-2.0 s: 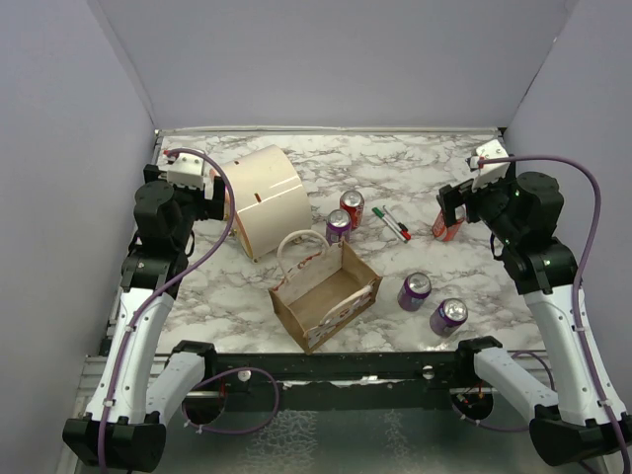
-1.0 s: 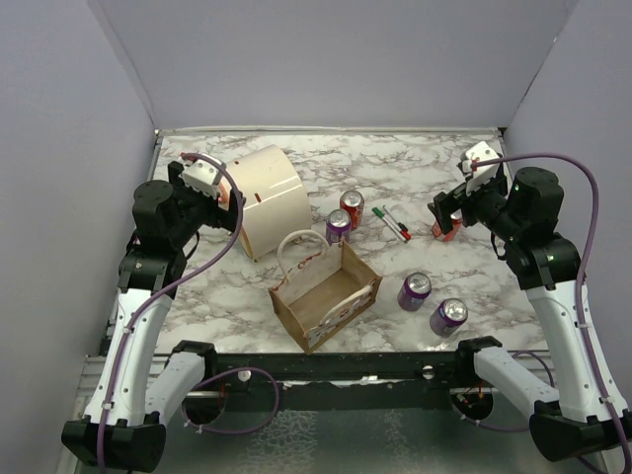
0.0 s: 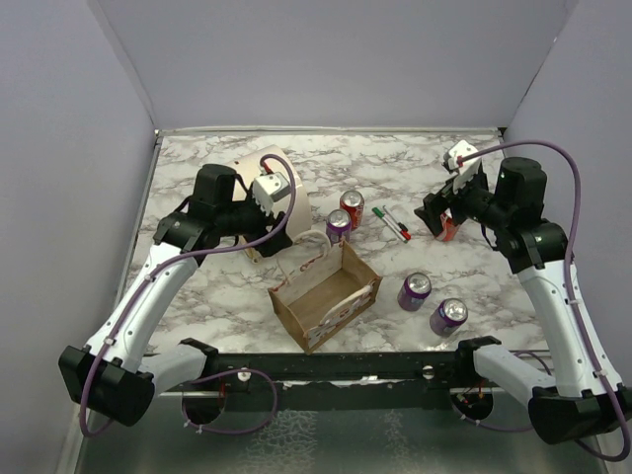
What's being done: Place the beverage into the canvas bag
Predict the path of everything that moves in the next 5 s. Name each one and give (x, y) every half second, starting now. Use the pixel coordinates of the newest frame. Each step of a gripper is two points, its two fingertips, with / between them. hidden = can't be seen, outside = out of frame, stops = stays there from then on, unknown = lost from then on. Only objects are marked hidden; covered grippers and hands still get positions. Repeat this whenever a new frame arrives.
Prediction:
canvas bag: (325, 293) (325, 293) (325, 293) (325, 293) (296, 280) (294, 279) (294, 279) (294, 279) (294, 279) (306, 278) (329, 276)
purple soda can: (338, 228) (338, 228) (338, 228) (338, 228) (338, 228) (338, 228) (338, 230) (339, 234) (346, 240) (364, 246) (381, 225)
robot's left gripper: (278, 222)/(292, 242) (285, 236)/(286, 238) (283, 233)/(288, 242) (286, 244)/(290, 252) (275, 233)/(276, 235) (268, 229)/(276, 250) (256, 222)/(269, 247) (258, 226)/(270, 249) (269, 231)/(275, 245) (294, 241)/(296, 245) (308, 218)/(314, 234)
robot's right gripper: (416, 209)/(446, 181) (405, 204)/(431, 177) (401, 204)/(426, 176) (400, 206)/(424, 179) (379, 224)/(395, 194) (345, 236)/(346, 201) (331, 238)/(327, 205) (335, 241)/(331, 218) (341, 245)/(338, 223) (360, 249)/(360, 226) (375, 227)/(380, 201)

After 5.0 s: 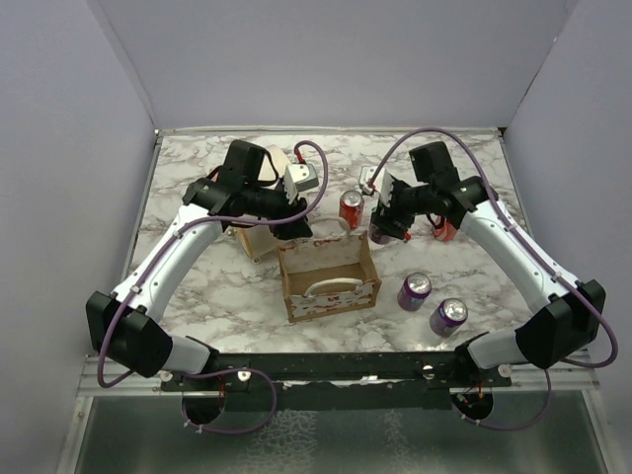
purple soda can: (382, 225) (358, 220) (323, 256) (308, 266) (302, 270) (301, 273) stops
robot's left gripper: (309, 222)/(313, 234) (282, 201)/(294, 225) (246, 184)/(263, 205) (232, 178)/(251, 194) (233, 176)/(252, 192) (233, 175)/(251, 190) (234, 179)/(252, 194) (234, 180)/(252, 196) (234, 182)/(252, 198) (234, 182)/(252, 198) (229, 178)/(249, 193)
robot's right gripper: (375, 229)/(380, 205) (360, 222)/(361, 193) (321, 265)/(312, 239) (309, 273)/(297, 248) (305, 278)/(292, 255) (304, 283)/(292, 261) (297, 286)/(286, 263) (298, 287)/(287, 264) (297, 287)/(285, 258) (296, 283)/(284, 254) (293, 271)/(285, 241)

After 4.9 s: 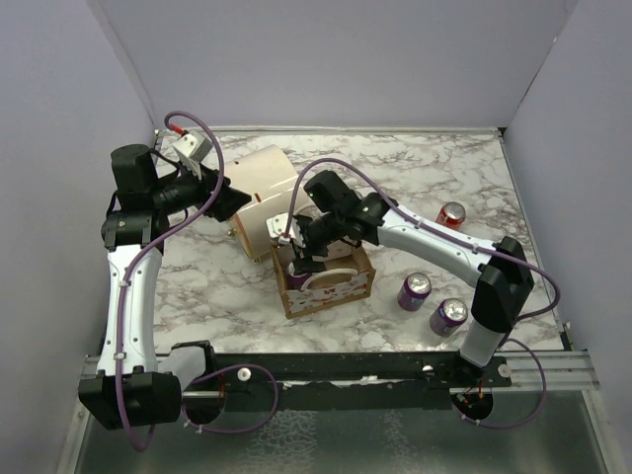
purple soda can: (414, 291) (414, 291) (414, 291) (414, 291) (414, 291) (414, 291) (412, 283) (400, 238) (377, 219) (354, 230) (344, 243)
robot's left gripper: (231, 180)/(250, 195) (228, 174)/(248, 188) (236, 172)/(256, 188) (238, 172)/(258, 189) (238, 172)/(258, 189) (238, 172)/(258, 189) (239, 173)/(259, 189) (248, 177)/(266, 193) (261, 186)/(276, 205) (287, 194)/(298, 213) (308, 199)/(312, 207)
robot's right gripper: (293, 274)/(284, 245) (308, 240)/(307, 206) (371, 224)/(381, 191) (400, 276)/(410, 242) (411, 299)/(422, 267) (414, 299)/(420, 278) (410, 281)/(418, 259) (403, 247)/(411, 221) (383, 230)/(386, 202) (360, 239)/(358, 212) (351, 254)/(348, 229)

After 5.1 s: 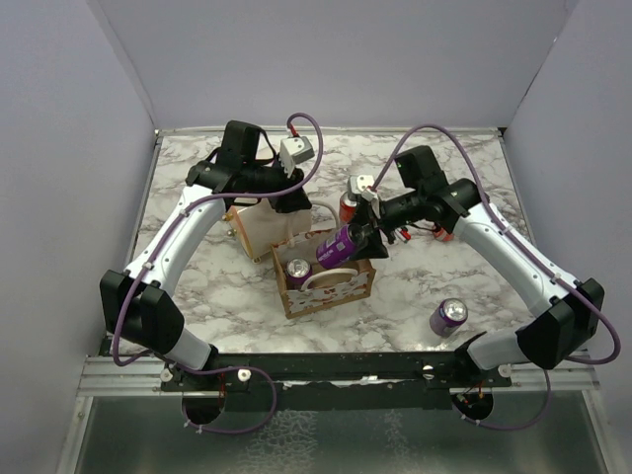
purple soda can: (342, 246) (334, 256) (327, 263) (326, 263) (327, 264) (325, 264) stops
robot's right gripper: (349, 255)/(345, 229) (339, 266)/(336, 241) (333, 267)/(332, 242) (330, 267)/(330, 243) (329, 274)/(328, 250) (326, 273)/(326, 249) (324, 275)/(324, 251) (320, 274)/(320, 251) (318, 278)/(318, 248) (322, 276)/(322, 245) (325, 265)/(327, 234)

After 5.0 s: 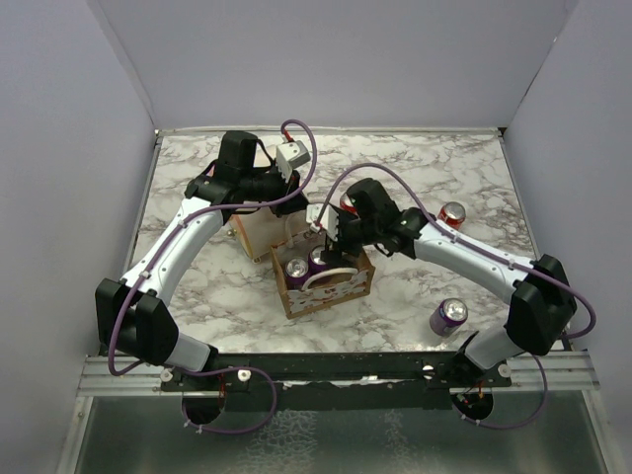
red cola can: (448, 222) (448, 222) (448, 222) (448, 222) (448, 222) (448, 222) (448, 222) (449, 221) (447, 215) (414, 194) (365, 215)
robot's left gripper: (309, 203)/(310, 205) (309, 203)/(310, 205) (309, 204)/(310, 205) (309, 205)/(310, 206) (309, 204)/(310, 206) (309, 204)/(310, 206) (310, 205)/(311, 207) (309, 205)/(310, 206) (305, 199)/(310, 208) (292, 195)/(304, 216) (286, 233)/(290, 258)
robot's right gripper: (325, 264)/(327, 233) (332, 248)/(336, 219) (387, 210)/(401, 185) (442, 211)/(465, 196) (443, 221)/(467, 208) (441, 226)/(461, 215) (442, 223)/(461, 213) (444, 222)/(460, 213) (443, 214)/(460, 204) (408, 199)/(420, 182) (370, 221)/(372, 198)

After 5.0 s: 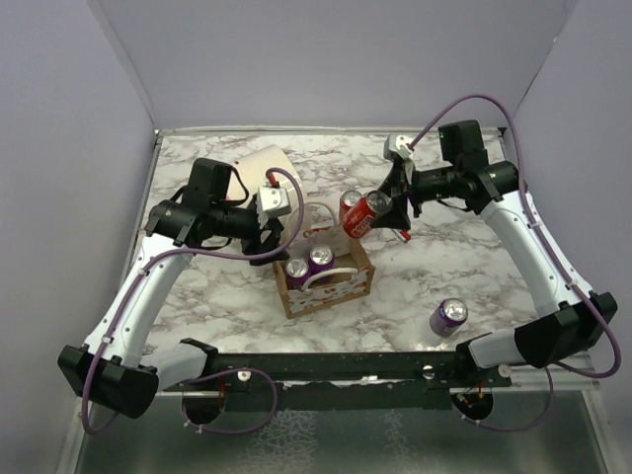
red cola can: (365, 214) (359, 218) (353, 222) (343, 236) (343, 240) (335, 250) (327, 259) (321, 264) (317, 270) (315, 274) (315, 276)
robot's left gripper: (285, 230)/(290, 256) (311, 257)/(309, 281) (329, 293)/(328, 297) (329, 314)/(327, 316) (329, 315)/(328, 317) (330, 317)/(328, 319) (322, 324)/(321, 326) (316, 329)/(314, 331) (311, 332)/(309, 334) stops
robot's right gripper: (371, 221)/(374, 197) (362, 228)/(362, 206) (355, 234)/(355, 213) (347, 246)/(347, 225) (348, 249)/(348, 227) (340, 260)/(336, 238) (332, 273)/(326, 252) (326, 278)/(320, 257) (323, 281)/(318, 260) (321, 291)/(315, 270) (317, 292)/(312, 270)

